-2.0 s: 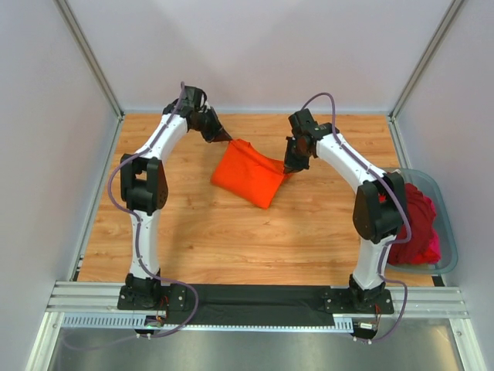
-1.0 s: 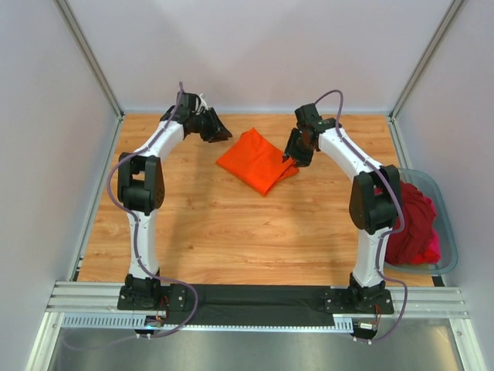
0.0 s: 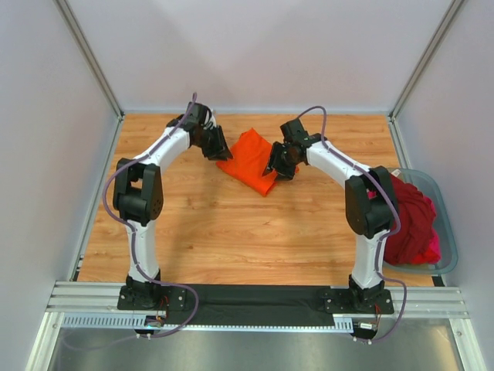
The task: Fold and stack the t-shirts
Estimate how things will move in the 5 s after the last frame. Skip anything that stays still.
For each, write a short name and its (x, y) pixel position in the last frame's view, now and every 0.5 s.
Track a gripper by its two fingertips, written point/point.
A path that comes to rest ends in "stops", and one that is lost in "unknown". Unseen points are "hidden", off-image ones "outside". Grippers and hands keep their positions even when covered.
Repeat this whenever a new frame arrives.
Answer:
folded orange t-shirt: (257, 162) (257, 162) (257, 162) (251, 169) (250, 169) (250, 169) stops
robot's left gripper: (227, 160)/(232, 158) (215, 155)/(223, 152) (222, 162)/(222, 162) (218, 183)/(222, 181) (235, 146)/(237, 144) (235, 142)/(237, 139) (231, 141)/(234, 138) (219, 160)/(225, 156) (219, 168)/(225, 165) (218, 164)/(224, 160) (225, 144)/(229, 142)
robot's right gripper: (264, 175)/(274, 180) (264, 187)/(274, 191) (273, 198)/(273, 198) (277, 203)/(283, 205) (275, 163)/(279, 164) (279, 167)/(287, 170) (279, 155)/(290, 159) (276, 159)/(286, 163) (274, 160)/(277, 162) stops

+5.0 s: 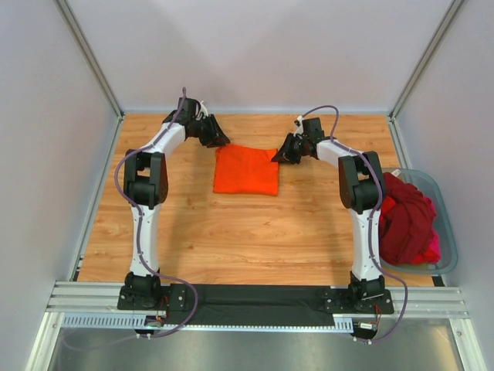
folded orange t-shirt: (246, 170) (246, 170) (245, 169) (245, 169) (245, 169) (245, 169) (273, 161) (308, 153) (336, 143) (353, 137) (360, 134)
robot's left gripper: (226, 144)/(229, 141) (226, 147)/(229, 145) (223, 145)/(227, 142) (206, 147)/(212, 143) (203, 173)/(209, 170) (203, 174)/(209, 171) (206, 182)/(213, 179) (212, 190)/(218, 188) (214, 188)/(220, 185) (218, 182)/(225, 179) (224, 178)/(231, 176)
robot's right gripper: (273, 161)/(274, 161) (273, 160)/(274, 161) (275, 157)/(279, 159) (272, 155)/(281, 160) (276, 168)/(283, 170) (276, 168)/(276, 168) (302, 157)/(302, 157) (339, 150)/(339, 150) (370, 137)/(370, 137) (383, 129)/(383, 129) (392, 129)/(392, 129)

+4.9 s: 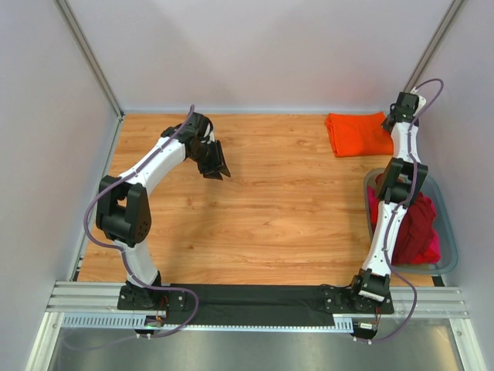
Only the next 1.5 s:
robot's left gripper: (223, 178)/(230, 175) (224, 173)/(231, 171) (222, 147)/(239, 143) (202, 162)/(224, 159)
robot's right gripper: (391, 129)/(391, 129) (382, 121)/(400, 134) (374, 110)/(396, 129) (312, 172)/(337, 185)

